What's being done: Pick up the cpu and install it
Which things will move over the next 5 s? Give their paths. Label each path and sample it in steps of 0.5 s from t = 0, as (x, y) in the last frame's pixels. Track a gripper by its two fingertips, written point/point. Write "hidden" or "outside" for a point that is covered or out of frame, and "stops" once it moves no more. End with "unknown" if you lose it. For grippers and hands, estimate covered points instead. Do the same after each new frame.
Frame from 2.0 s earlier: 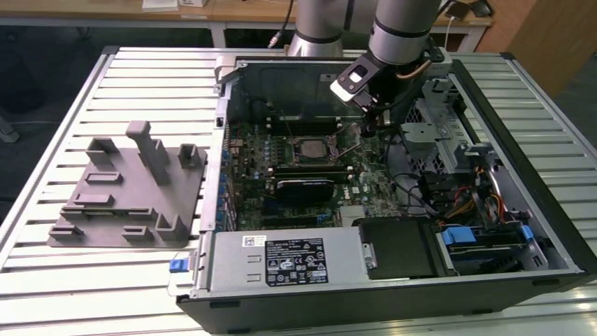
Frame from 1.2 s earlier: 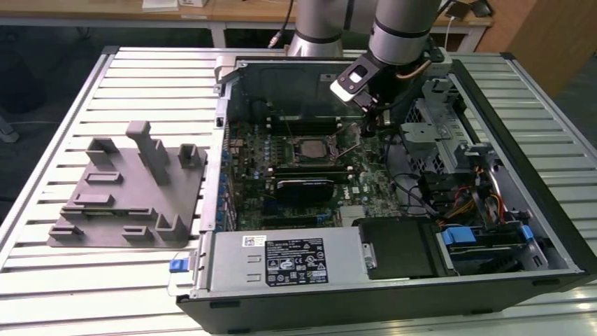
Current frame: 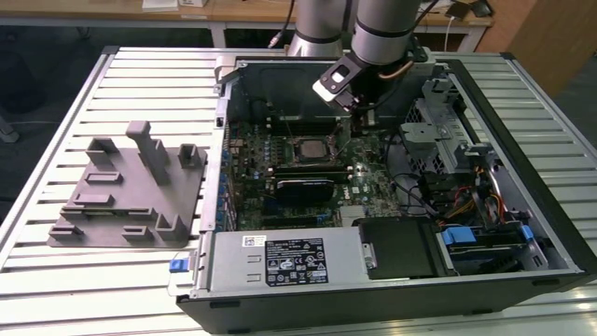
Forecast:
metal CPU socket retention frame: (340, 138) (335, 137) (330, 137) (326, 140) (322, 142) (318, 145) (314, 147) stops
gripper: (353, 140)/(353, 139) (345, 140)/(345, 139) (340, 140)/(340, 140) (338, 140)/(338, 140) (335, 140)/(335, 140) (329, 141)/(329, 141) (324, 143)/(324, 143) (320, 146)/(320, 146) (315, 147)/(315, 147) stops

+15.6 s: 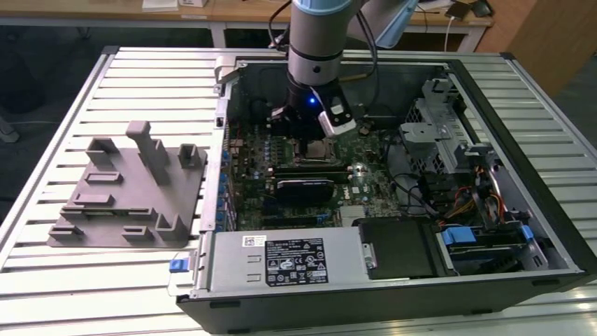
gripper: (302, 153)/(302, 153) (302, 154)/(301, 154) (300, 154)/(300, 154) (300, 155)/(299, 155) (300, 155)/(299, 155) (300, 153)/(300, 153) (300, 150)/(300, 150) (300, 148)/(300, 148) (302, 148)/(302, 148) (312, 148)/(311, 148) (317, 148)/(317, 148)

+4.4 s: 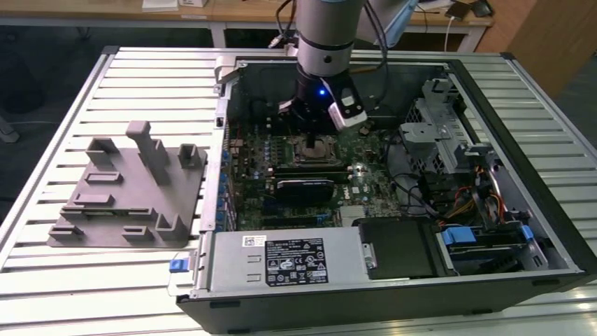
gripper: (310, 148)/(309, 148) (317, 148)/(317, 148) (318, 145)/(317, 145) (319, 141)/(319, 141) (320, 139)/(320, 139) (320, 139)/(320, 139) (320, 139)/(320, 139) (320, 139)/(319, 139) (315, 138)/(315, 138) (307, 139)/(307, 139) (298, 139)/(298, 139)

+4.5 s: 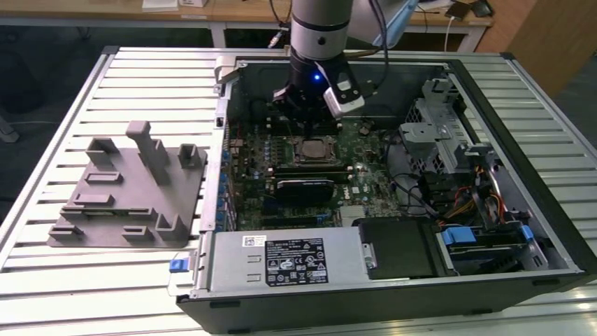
gripper: (307, 139)/(307, 139) (298, 139)/(298, 139) (289, 139)/(289, 139) (282, 137)/(282, 137) (278, 132)/(278, 132) (278, 128)/(277, 128) (278, 123)/(277, 123) (277, 121)/(277, 121) (277, 120)/(277, 120) (280, 120)/(280, 120) (290, 119)/(290, 119)

